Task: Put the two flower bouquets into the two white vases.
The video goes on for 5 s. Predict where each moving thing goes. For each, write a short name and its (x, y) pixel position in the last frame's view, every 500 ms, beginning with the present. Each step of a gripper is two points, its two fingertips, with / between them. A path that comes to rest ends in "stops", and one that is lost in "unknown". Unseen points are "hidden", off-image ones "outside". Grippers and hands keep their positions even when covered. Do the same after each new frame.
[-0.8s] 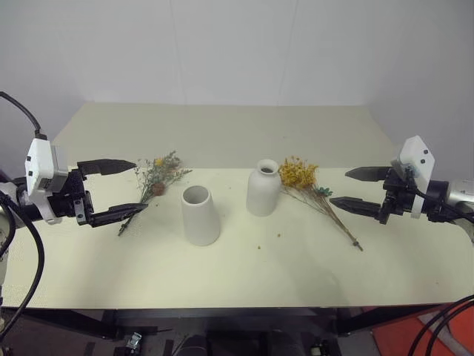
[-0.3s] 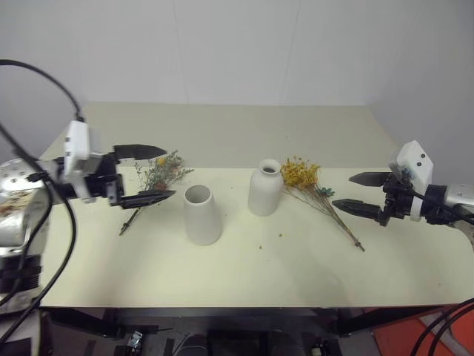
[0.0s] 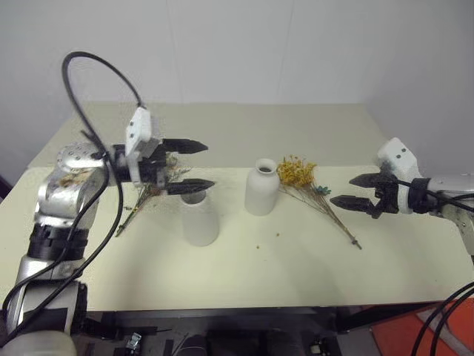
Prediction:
yellow flower bouquet: (311, 191) (311, 191) (311, 191) (308, 191) (324, 68) (297, 56) (281, 73) (267, 99) (257, 119) (263, 125) (270, 131)
left gripper: (208, 148)/(215, 183) (248, 149)/(253, 179) (261, 160)/(264, 190) (256, 160)/(258, 190) (227, 139)/(233, 168) (219, 139)/(225, 169) (214, 133)/(223, 162) (211, 125)/(222, 154) (201, 120)/(215, 148) (170, 152)/(179, 170) (139, 184)/(143, 191)
right gripper: (348, 182)/(330, 200) (346, 194)/(327, 208) (335, 200)/(318, 223) (327, 208)/(324, 214) (322, 122)/(321, 125) (279, 104)/(280, 109) (276, 119)/(270, 127) (284, 141)/(268, 153) (293, 168)/(272, 188) (274, 160)/(257, 182) (254, 152)/(241, 177)

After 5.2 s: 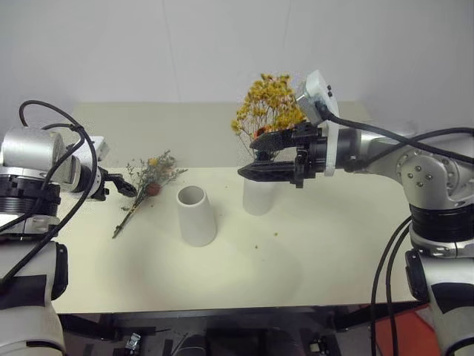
yellow flower bouquet: (270, 129) (270, 129) (271, 129) (273, 128) (274, 131) (275, 132) (275, 132) (275, 132) (275, 132) (275, 132) (278, 133)
green bouquet with pine cone: (153, 186) (143, 172) (134, 157) (128, 98) (155, 63) (170, 56) (179, 80) (181, 102) (181, 119) (199, 166) (196, 169)
left gripper: (134, 190)/(136, 196) (132, 183)/(134, 187) (130, 176)/(133, 179) (126, 140)/(128, 144) (156, 117)/(158, 121) (176, 118)/(178, 121) (185, 142)/(187, 145) (187, 160)/(188, 163) (186, 174)/(188, 177) (181, 177)/(192, 194) (147, 180)/(162, 209)
right gripper: (249, 146)/(237, 171) (249, 148)/(237, 174) (249, 151)/(238, 176) (251, 154)/(239, 179) (246, 166)/(237, 199) (243, 170)/(236, 205) (242, 170)/(235, 205) (241, 171)/(234, 207) (240, 174)/(233, 210) (238, 175)/(232, 212) (252, 180)/(245, 215)

